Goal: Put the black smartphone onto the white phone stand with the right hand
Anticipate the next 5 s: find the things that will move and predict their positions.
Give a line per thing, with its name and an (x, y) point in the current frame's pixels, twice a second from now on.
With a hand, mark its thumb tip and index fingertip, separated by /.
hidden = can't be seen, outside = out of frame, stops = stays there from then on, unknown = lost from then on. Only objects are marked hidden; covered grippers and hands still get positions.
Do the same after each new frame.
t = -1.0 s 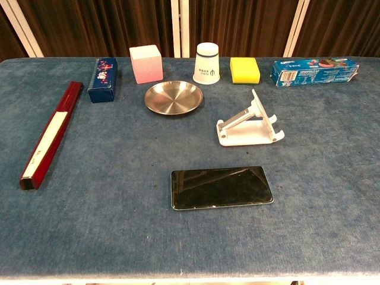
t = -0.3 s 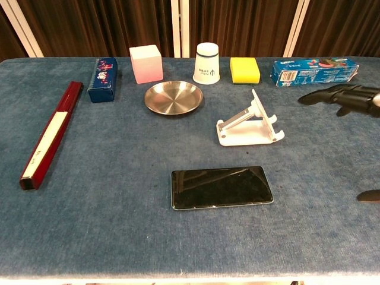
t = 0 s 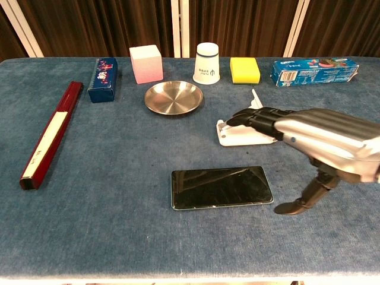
black smartphone: (221, 188) (221, 188) (221, 188) (221, 188) (219, 191) (212, 183) (210, 170) (234, 120) (274, 66) (265, 69) (258, 78)
right robot hand: (275, 210)/(227, 123) (235, 216)/(199, 153) (219, 213)/(193, 160) (214, 213)/(192, 170) (213, 215)/(188, 172) (207, 208)/(182, 165) (208, 195)/(180, 152) (234, 143)/(205, 94) (272, 82)/(249, 40) (262, 81)/(244, 44) (255, 89)/(239, 53)

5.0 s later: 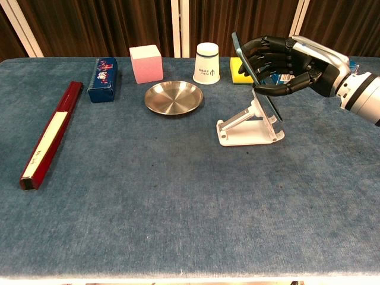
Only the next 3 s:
black smartphone: (258, 78) (257, 85) (257, 91) (259, 97) stops
right robot hand: (255, 89)/(239, 53) (255, 99)/(239, 61) (256, 105)/(241, 65) (257, 110)/(240, 73) (268, 108)/(249, 67) (298, 103)/(279, 41) outside

